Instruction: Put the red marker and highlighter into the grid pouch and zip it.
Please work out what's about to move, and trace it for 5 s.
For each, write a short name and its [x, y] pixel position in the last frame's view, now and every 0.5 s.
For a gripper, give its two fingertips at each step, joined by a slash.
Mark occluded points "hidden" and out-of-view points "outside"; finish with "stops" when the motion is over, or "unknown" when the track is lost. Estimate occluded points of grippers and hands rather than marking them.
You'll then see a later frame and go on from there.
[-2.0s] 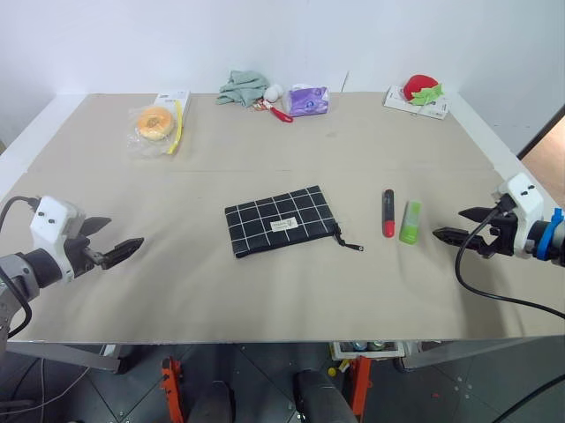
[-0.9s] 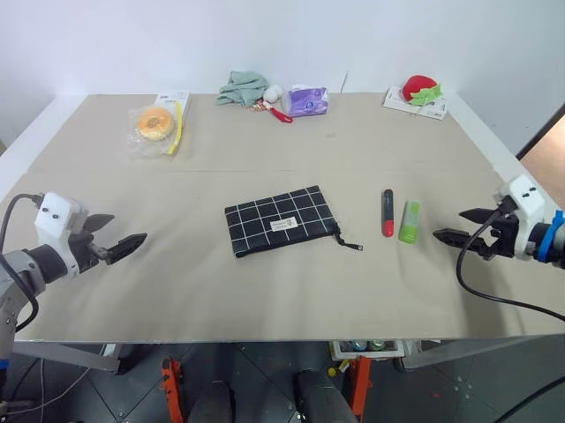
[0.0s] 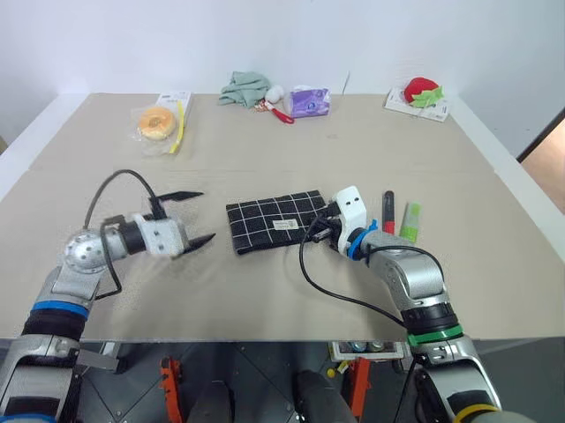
black grid pouch: [279, 222] [281, 224] [282, 225] [284, 223] [287, 218] [292, 216] [295, 215] [296, 216] [297, 216] [299, 218] [302, 217]
left gripper: [203, 193]/[215, 234] [237, 227]/[230, 260] [254, 218]/[246, 249] [258, 228]/[253, 242] [261, 232]/[259, 236] [267, 230]/[264, 235] [270, 229]/[268, 234] [272, 230]/[269, 234] stops
right gripper: [311, 220]/[308, 224] [312, 224]/[309, 227] [312, 225]/[309, 228] [312, 225]/[310, 229] [334, 204]/[327, 208] [384, 195]/[370, 204] [354, 217]/[339, 225] [339, 227]/[330, 232] [330, 230]/[326, 233] [302, 240]/[300, 243] [310, 226]/[298, 230]

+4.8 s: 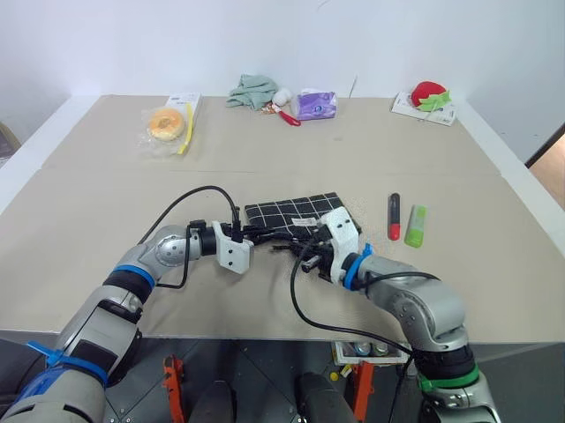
black grid pouch: [301, 218] [302, 217] [303, 216] [303, 215] [302, 214] [301, 213] [303, 214] [308, 211] [314, 212] stops
red and black marker: [395, 217] hidden [395, 217] [386, 215] [368, 217] [358, 231] [356, 235] hidden hidden hidden hidden
left gripper: [275, 230]/[273, 234] [277, 231]/[274, 235] [277, 230]/[275, 235] [277, 229]/[275, 234] [276, 228]/[274, 232] [276, 227]/[273, 231] [278, 228]/[275, 232] [283, 229]/[281, 233] [286, 226]/[285, 230] [287, 222]/[287, 226] [288, 222]/[287, 225]
right gripper: [287, 244]/[284, 247] [344, 198]/[319, 205] [385, 194]/[352, 201] [389, 213]/[368, 216] [379, 223]/[369, 229] [381, 236]/[374, 248] [377, 237]/[371, 248] [336, 231]/[330, 238] [331, 208]/[321, 233] [402, 207]/[377, 221] [433, 223]/[403, 224]

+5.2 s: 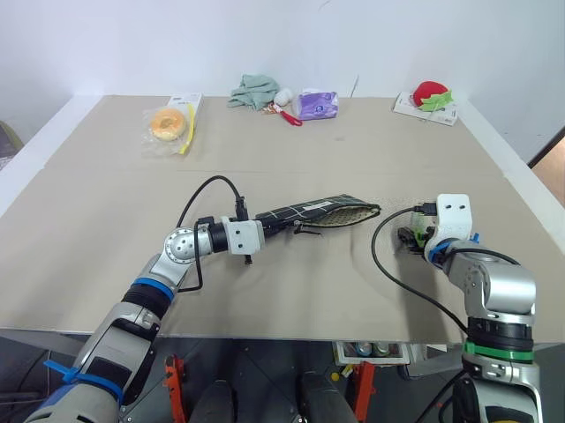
black grid pouch: [318, 213] [318, 212] [317, 212] [317, 213] [318, 212] [320, 212] [322, 212] [325, 210] [321, 224] [316, 236] [316, 236]
green highlighter: [418, 226] [385, 193] [371, 227] [336, 221] [328, 219] hidden hidden hidden hidden hidden hidden
left gripper: [288, 222]/[287, 226] [288, 220]/[287, 224] [287, 220]/[286, 224] [288, 220]/[287, 223] [289, 218]/[288, 222] [291, 216]/[290, 220] [292, 215]/[291, 220] [294, 216]/[293, 220] [292, 229]/[293, 248] [240, 220]/[253, 250] [163, 196]/[190, 210]
right gripper: [427, 229]/[400, 231] [399, 197]/[384, 208] [387, 224]/[379, 240] [333, 214]/[324, 229] [319, 201]/[312, 235] [308, 206]/[303, 232] [331, 212]/[328, 216] [404, 197]/[402, 200] [404, 176]/[390, 194] [421, 184]/[396, 210] [433, 207]/[405, 226]

